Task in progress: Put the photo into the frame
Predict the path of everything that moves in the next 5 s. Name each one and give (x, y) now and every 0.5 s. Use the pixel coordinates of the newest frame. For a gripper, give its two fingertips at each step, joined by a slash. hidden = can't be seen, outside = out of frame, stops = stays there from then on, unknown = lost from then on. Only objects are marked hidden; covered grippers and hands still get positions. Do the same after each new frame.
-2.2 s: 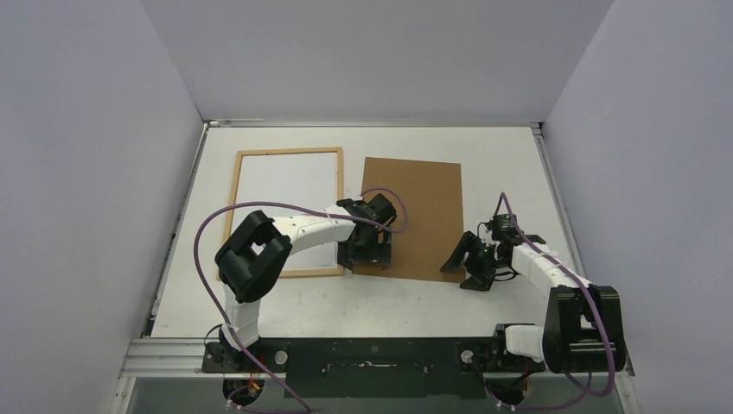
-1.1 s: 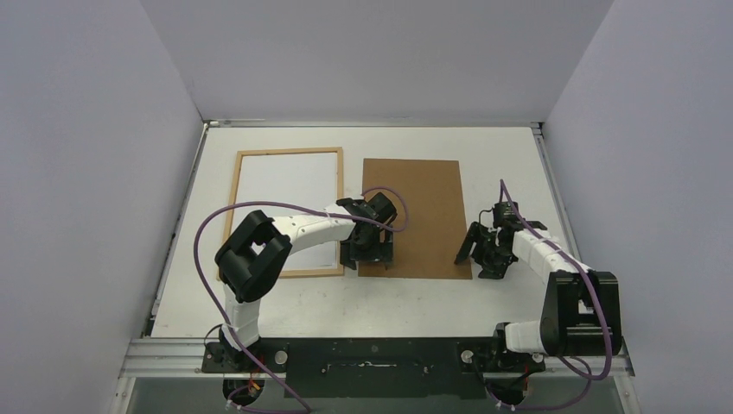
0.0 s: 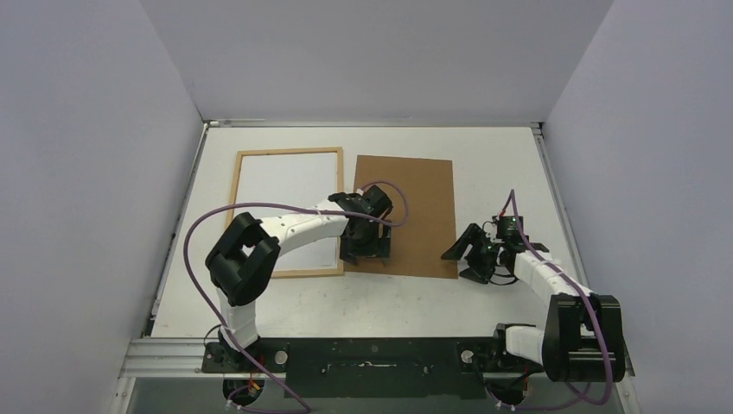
brown backing board: (403, 214) (401, 215) (401, 215) (394, 211) (382, 203) (378, 197) (383, 192) (385, 189) (381, 188) stops
wooden picture frame with white insert: (285, 210) (283, 210) (282, 210) (277, 211) (269, 212) (264, 213) stops
robot's left gripper: (358, 263)/(385, 263) (355, 253)/(387, 252) (339, 253)/(370, 252) (335, 254)/(365, 255) (330, 252)/(359, 250) (331, 250)/(359, 246) (336, 249)/(363, 244) (336, 247)/(363, 240) (342, 239)/(366, 229) (342, 239)/(365, 229) (328, 233)/(354, 226)
robot's right gripper: (443, 257)/(460, 273) (437, 262)/(454, 279) (440, 272)/(463, 284) (425, 256)/(444, 270) (422, 245)/(438, 259) (412, 230)/(424, 242) (420, 220)/(439, 233) (435, 213)/(456, 226) (421, 209)/(440, 221) (407, 215)/(422, 229) (410, 216)/(430, 228)

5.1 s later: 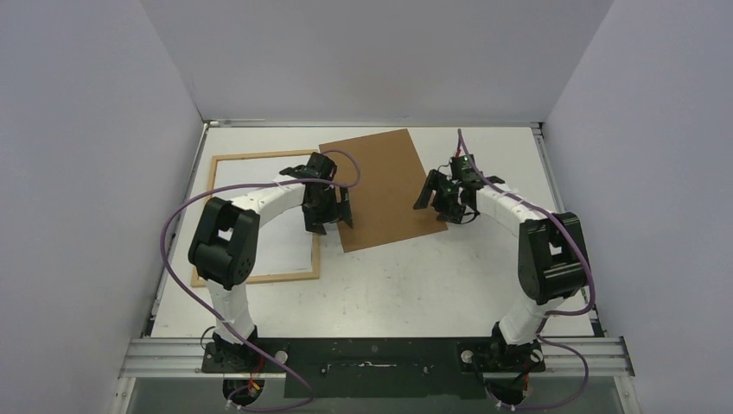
robot's left gripper: (326, 232)/(352, 226) (328, 230)/(354, 224) (335, 232)/(357, 227) (333, 235)/(354, 231) (330, 232)/(350, 228) (324, 241)/(346, 236) (304, 231)/(329, 224) (304, 239)/(327, 233) (311, 245)/(329, 240) (310, 244)/(323, 240) (309, 232)/(320, 229)
robot's right gripper: (415, 207)/(437, 218) (426, 217)/(451, 224) (418, 220)/(441, 228) (417, 225)/(438, 234) (413, 243)/(435, 253) (374, 251)/(394, 260) (369, 247)/(392, 254) (403, 233)/(429, 242) (400, 241)/(424, 250) (396, 239)/(418, 249) (395, 240)/(416, 249)

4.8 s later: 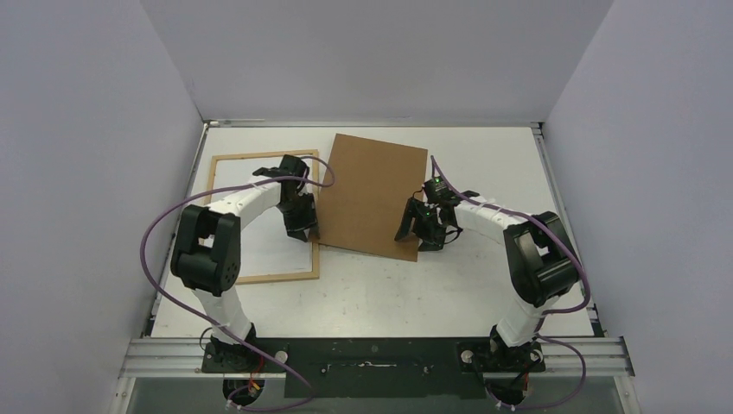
brown backing board: (373, 194) (379, 186) (382, 185) (360, 191) (348, 194) (338, 197) (338, 197) (338, 197) (339, 195) (343, 190) (346, 184)
robot's left gripper: (309, 239)/(320, 236) (311, 221)/(326, 216) (313, 211)/(328, 205) (288, 233)/(304, 226) (281, 253)/(297, 241) (289, 249)/(304, 233) (255, 234)/(273, 214) (264, 226)/(277, 211) (275, 227)/(285, 213) (282, 213)/(288, 204) (292, 210)/(295, 205)
robot's right gripper: (395, 240)/(417, 249) (393, 241)/(415, 250) (392, 243)/(415, 251) (372, 253)/(396, 256) (363, 253)/(386, 258) (353, 247)/(375, 254) (361, 240)/(383, 248) (364, 235)/(385, 243) stops

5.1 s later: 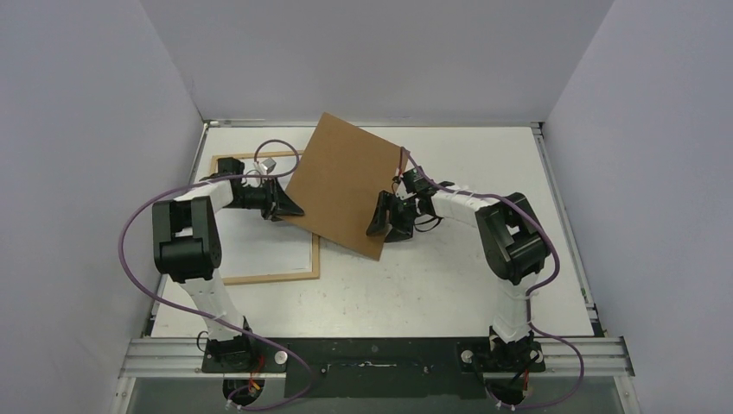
brown backing board: (347, 183) (338, 178) (288, 144) (242, 122) (248, 133) (255, 141) (278, 141) (302, 129) (318, 95) (331, 73) (343, 76)
wooden picture frame with white insert: (261, 215) (261, 215) (261, 215) (261, 215) (267, 216) (285, 219) (324, 219) (348, 217) stops
robot's left gripper: (302, 214)/(304, 211) (297, 206)/(298, 205) (249, 153)/(250, 152) (215, 136)/(217, 134) (213, 137)/(215, 135) (216, 135)/(218, 134) (238, 131)/(240, 129) (250, 127)/(251, 126) (260, 89)/(261, 87) (263, 72)/(263, 70) (267, 80)/(267, 77)
robot's right gripper: (367, 234)/(384, 241) (368, 232)/(387, 238) (353, 229)/(378, 229) (316, 232)/(339, 229) (312, 231)/(328, 228) (339, 231)/(345, 230) (398, 241)/(404, 242) (393, 199)/(425, 209) (380, 136)/(393, 163) (384, 104)/(382, 132) (398, 85)/(396, 88)

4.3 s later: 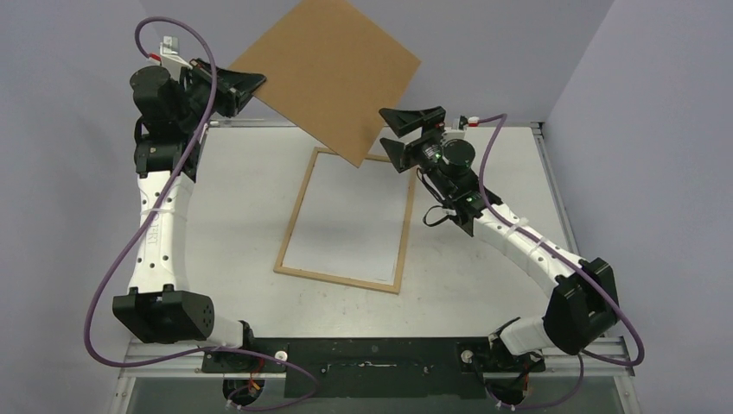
brown backing board: (328, 72) (340, 75) (350, 88) (354, 143) (358, 198) (351, 203) (350, 205) (350, 206) (349, 207) (347, 210) (346, 212)
robot's left gripper: (262, 76)/(262, 74) (265, 74)/(265, 72) (259, 118)/(268, 91) (254, 191)/(270, 174) (281, 208)/(292, 199) (285, 209)/(291, 203) stops
robot's right gripper: (383, 109)/(383, 138) (399, 86)/(394, 98) (402, 97)/(402, 100) (404, 163)/(405, 165) (393, 189)/(394, 190) (386, 184)/(388, 185) (387, 189)/(388, 190) (388, 190)/(389, 192) (386, 193)/(387, 195) (384, 198)/(387, 201) (378, 199)/(400, 210)

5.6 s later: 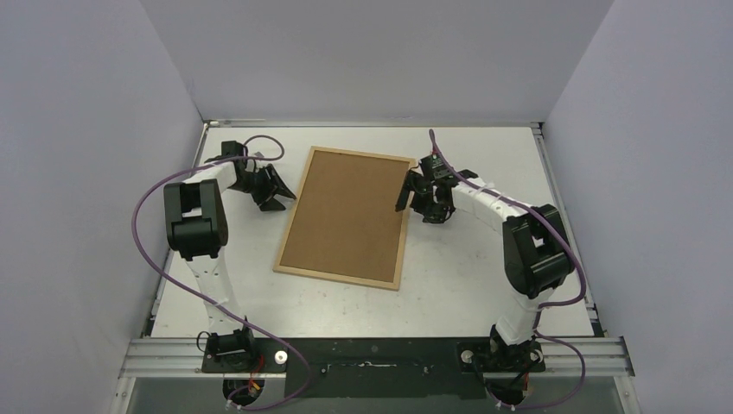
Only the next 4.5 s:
brown backing board: (347, 215) (347, 215) (347, 215) (347, 215) (347, 215) (347, 215) (347, 215) (351, 217) (363, 223) (375, 228)
wooden picture frame with white insert: (347, 215) (347, 215) (347, 215) (347, 215) (347, 215) (347, 215) (347, 215) (351, 217) (363, 223) (375, 228)
robot's left gripper: (286, 207)/(295, 197) (290, 211)/(302, 202) (288, 214)/(302, 205) (271, 233)/(289, 223) (278, 261)/(287, 254) (278, 262)/(287, 254) (277, 261)/(286, 252) (270, 229)/(285, 217) (291, 210)/(299, 205) (312, 229)/(316, 227)
robot's right gripper: (397, 210)/(423, 220) (392, 224)/(419, 229) (392, 228)/(421, 226) (333, 259)/(353, 239) (328, 274)/(338, 257) (326, 271)/(337, 252) (327, 265)/(337, 246) (344, 210)/(365, 202) (362, 211)/(382, 209) (365, 213)/(385, 214)

